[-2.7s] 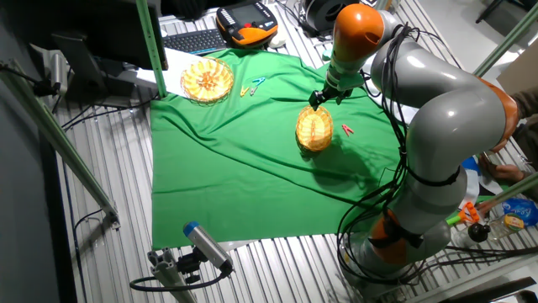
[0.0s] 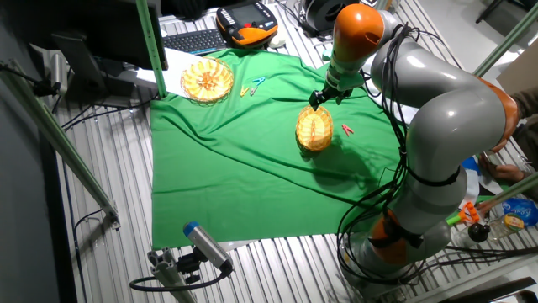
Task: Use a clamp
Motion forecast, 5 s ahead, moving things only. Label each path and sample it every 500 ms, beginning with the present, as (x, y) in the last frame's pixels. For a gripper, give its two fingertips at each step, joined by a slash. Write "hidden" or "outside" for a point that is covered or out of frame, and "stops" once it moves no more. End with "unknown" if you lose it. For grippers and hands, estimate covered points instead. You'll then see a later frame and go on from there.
gripper: (315, 109)/(336, 103) (315, 109)/(336, 103) (315, 109)/(336, 103) (315, 109)/(335, 103) (320, 111)/(330, 105) (324, 109)/(326, 108) stops

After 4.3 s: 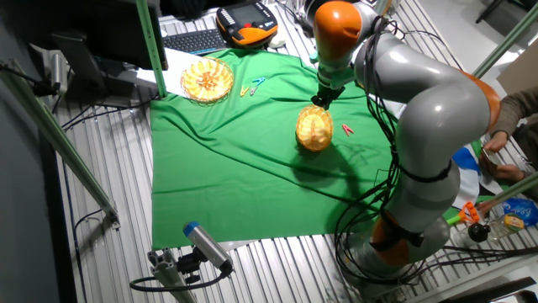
gripper: (325, 108)/(325, 108) (325, 108)/(325, 108) (325, 108)/(325, 108) (329, 109)/(334, 106) (340, 112)/(346, 108) (343, 112)/(349, 109) (346, 111)/(346, 111) (346, 111)/(346, 111) (345, 116)/(352, 112) (343, 123)/(355, 115) (344, 129)/(357, 122)

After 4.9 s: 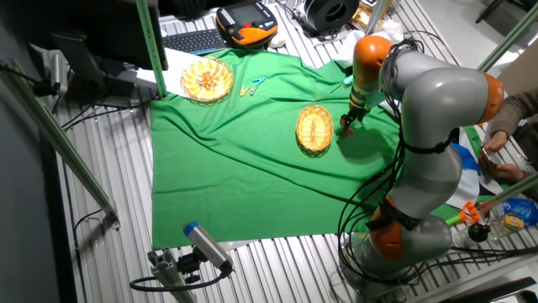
gripper: (344, 128)/(357, 120) (344, 134)/(357, 126) (344, 135)/(356, 127) (345, 135)/(353, 129) (345, 136)/(353, 131) (346, 136)/(351, 133) (347, 135)/(349, 133) (346, 133)/(347, 133) (345, 132)/(346, 131) stops

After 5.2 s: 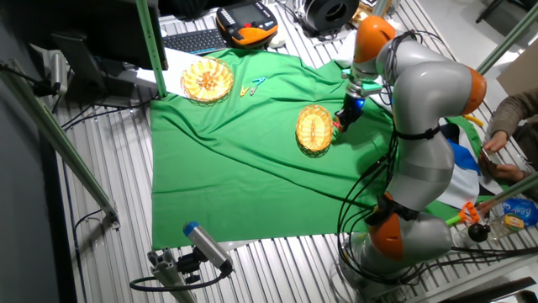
red clothespin: (337, 125) (336, 127) (335, 128) (333, 131) (332, 133) (333, 134) (333, 134) (331, 134) stops

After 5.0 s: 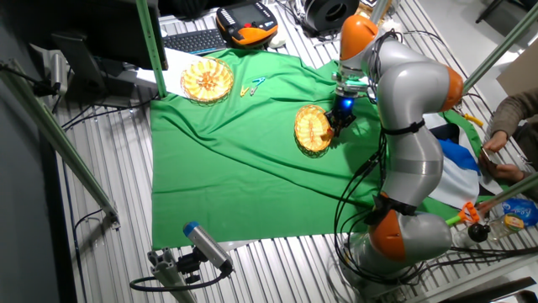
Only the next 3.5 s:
gripper: (332, 135)/(334, 135) (332, 135)/(334, 135) (332, 135)/(334, 135) (331, 135)/(335, 135) (329, 134)/(336, 134) (332, 131)/(339, 131) (341, 123)/(342, 123) (342, 121)/(342, 121)

